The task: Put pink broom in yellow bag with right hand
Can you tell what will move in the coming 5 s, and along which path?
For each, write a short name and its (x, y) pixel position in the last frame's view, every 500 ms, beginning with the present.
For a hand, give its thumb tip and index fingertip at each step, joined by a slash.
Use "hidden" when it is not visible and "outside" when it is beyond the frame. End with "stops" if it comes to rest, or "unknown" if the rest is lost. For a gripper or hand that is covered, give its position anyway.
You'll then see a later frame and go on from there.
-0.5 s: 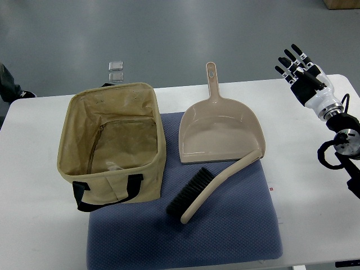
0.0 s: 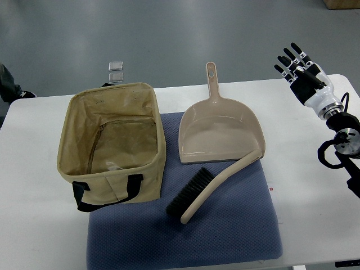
pink hand broom with black bristles: (209, 187) (209, 187) (209, 187) (209, 187) (209, 187) (209, 187) (209, 187) (209, 187) (209, 187) (209, 184) (210, 161)
white and black robot hand: (297, 68)/(292, 44) (296, 67)/(291, 43) (296, 66)/(290, 42) (287, 76)/(279, 49) (267, 103)/(253, 70) (248, 129)/(227, 90) (240, 164)/(209, 130) (242, 180)/(211, 158) (242, 177)/(220, 166) (239, 169)/(225, 162) (240, 140)/(229, 134)

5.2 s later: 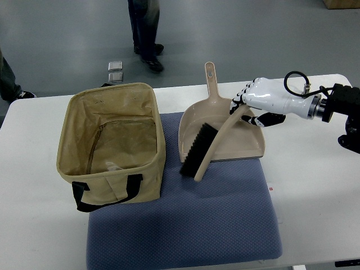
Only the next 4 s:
pink hand broom with black bristles: (213, 141) (181, 110) (150, 80) (136, 85) (132, 115) (131, 126) stops
white and black robot hand: (242, 118)/(231, 112) (213, 82)/(200, 76) (183, 47)/(170, 41) (169, 51)/(148, 40) (164, 82)/(132, 62) (178, 75)/(153, 46) (204, 43)/(198, 2) (246, 40)/(243, 12) (278, 52)/(268, 22)

